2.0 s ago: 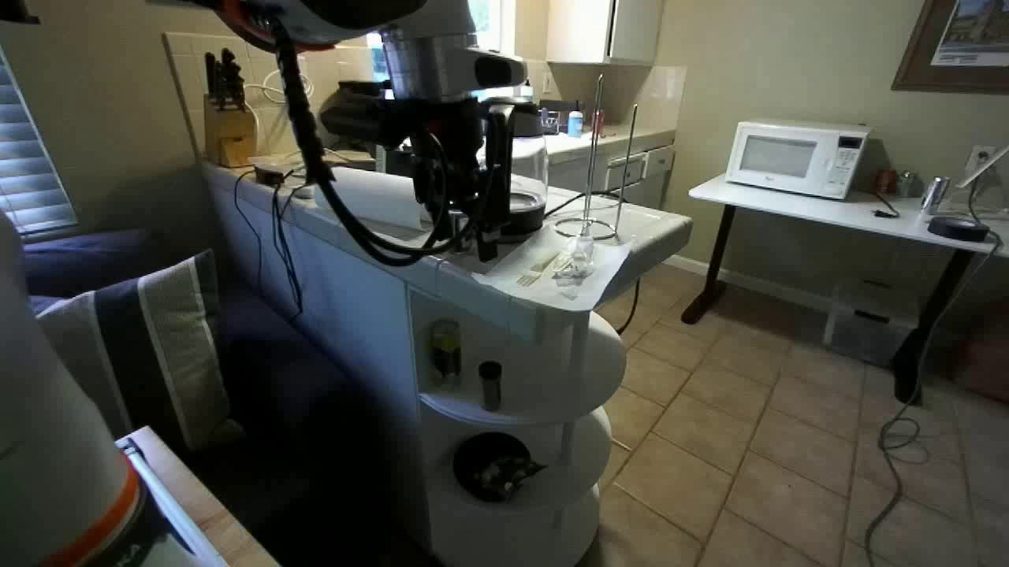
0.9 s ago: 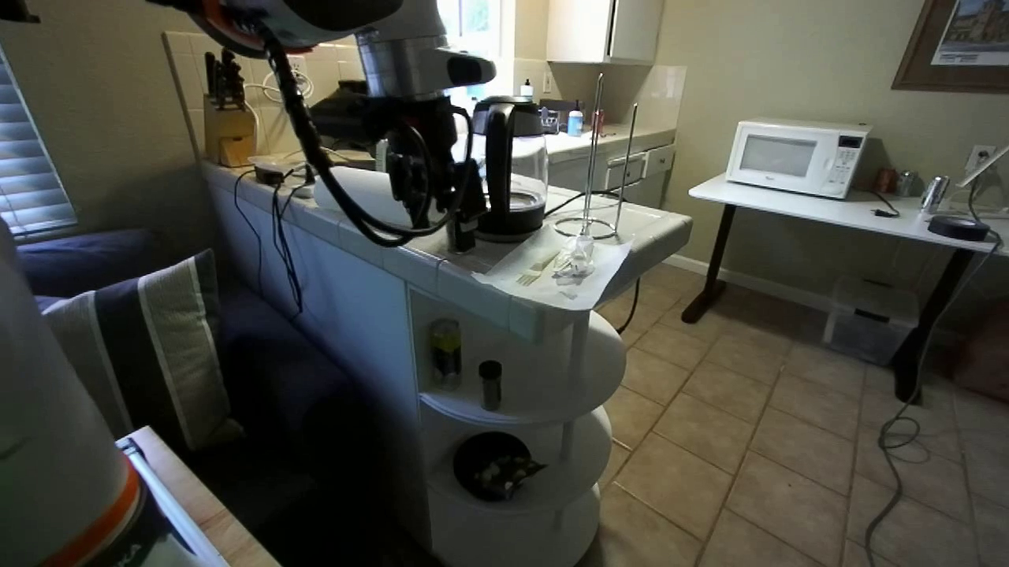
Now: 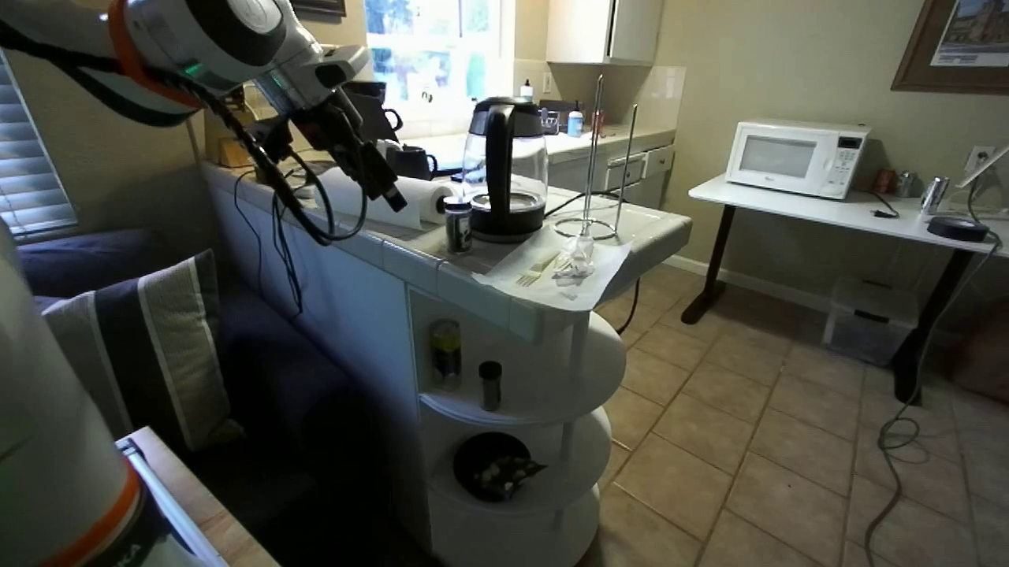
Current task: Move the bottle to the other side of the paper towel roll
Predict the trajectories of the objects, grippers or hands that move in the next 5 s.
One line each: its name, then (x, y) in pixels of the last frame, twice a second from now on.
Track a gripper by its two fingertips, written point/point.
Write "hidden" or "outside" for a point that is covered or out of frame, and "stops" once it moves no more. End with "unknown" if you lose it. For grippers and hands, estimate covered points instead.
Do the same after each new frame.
small spice bottle: (457, 224) (457, 224) (457, 224) (457, 224) (457, 224) (457, 224) (455, 221) (452, 218) (437, 200) (398, 157) (382, 116)
gripper: (402, 206)/(378, 197) (426, 234)/(404, 230) (425, 234)/(404, 229) (426, 231)/(404, 216) (445, 228)/(423, 212) (457, 228)/(434, 217) (469, 234)/(449, 223) (473, 235)/(463, 229) (461, 218)/(452, 212) (415, 172)/(403, 168) (391, 110)/(377, 110)

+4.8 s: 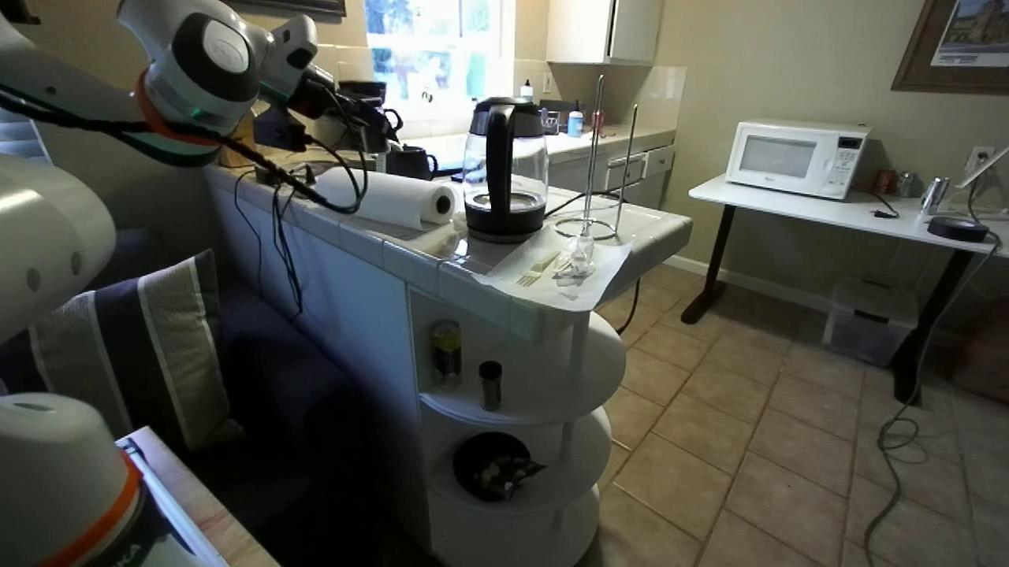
small spice bottle: (372, 126) (396, 100) (419, 99) (437, 130) (448, 151) (454, 158) (460, 164) (466, 171) (471, 177) stops
gripper: (394, 134)/(380, 133) (405, 90)/(390, 91) (435, 107)/(420, 106) (455, 147)/(440, 144) (457, 155)/(443, 153) (462, 161)/(448, 158) (470, 170)/(457, 168) (476, 177)/(463, 176) (478, 189)/(466, 187) (483, 190)/(461, 189) (478, 179)/(456, 182)

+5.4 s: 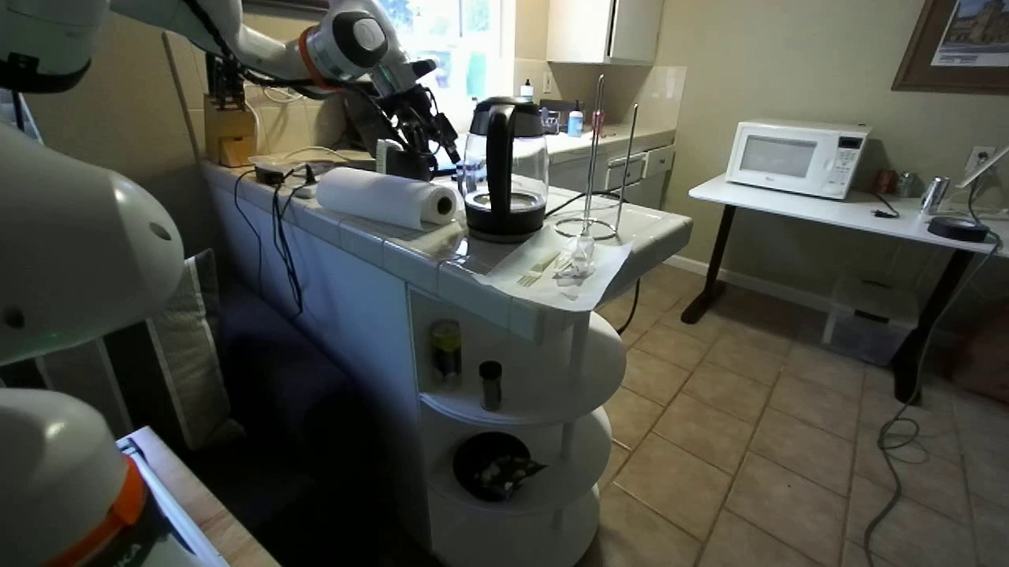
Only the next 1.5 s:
gripper: (458, 164)/(437, 168) (442, 155)/(418, 153) (426, 166)/(399, 156) unknown

